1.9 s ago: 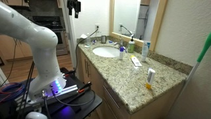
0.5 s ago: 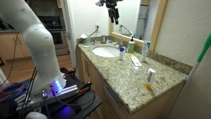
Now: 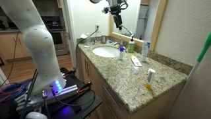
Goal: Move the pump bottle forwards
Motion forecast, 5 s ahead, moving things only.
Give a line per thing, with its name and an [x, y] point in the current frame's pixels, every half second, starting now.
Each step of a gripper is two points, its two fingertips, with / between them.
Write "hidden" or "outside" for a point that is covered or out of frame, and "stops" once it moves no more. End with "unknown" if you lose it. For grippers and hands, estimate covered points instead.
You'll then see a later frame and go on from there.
gripper: [121, 29]/[118, 28] [124, 32]/[120, 31] [125, 31]/[122, 29] [125, 32]/[122, 30] [133, 32]/[130, 30] [133, 35]/[130, 32] [134, 37]/[130, 34] [134, 38]/[130, 35] [135, 39]/[132, 36] [135, 41]/[132, 38] [134, 41]/[133, 39]

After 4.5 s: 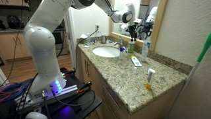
gripper: [135, 40]/[132, 38] [134, 41]/[133, 39] [134, 40]/[133, 39] [134, 36]/[134, 35] [138, 32]/[136, 31] [134, 35]/[131, 32] [133, 38]/[129, 35] [134, 38]/[130, 36] [134, 38]/[130, 35] [135, 38]/[131, 36] [134, 41]/[130, 38]

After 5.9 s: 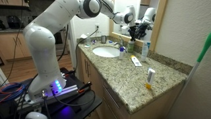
green pump bottle: [131, 45] [131, 45] [131, 45] [131, 45] [131, 45] [131, 45] [133, 42] [132, 40] [129, 42] [127, 45] [127, 47]
gripper: [135, 41]/[133, 40] [135, 40]/[132, 39] [133, 40]/[129, 38] [133, 41]/[131, 39] [133, 41]/[131, 40] [133, 41]/[131, 40] [134, 38]/[133, 37] [134, 33]/[133, 32] [129, 39]/[129, 38] [129, 41]/[128, 40] [129, 43]/[129, 42]

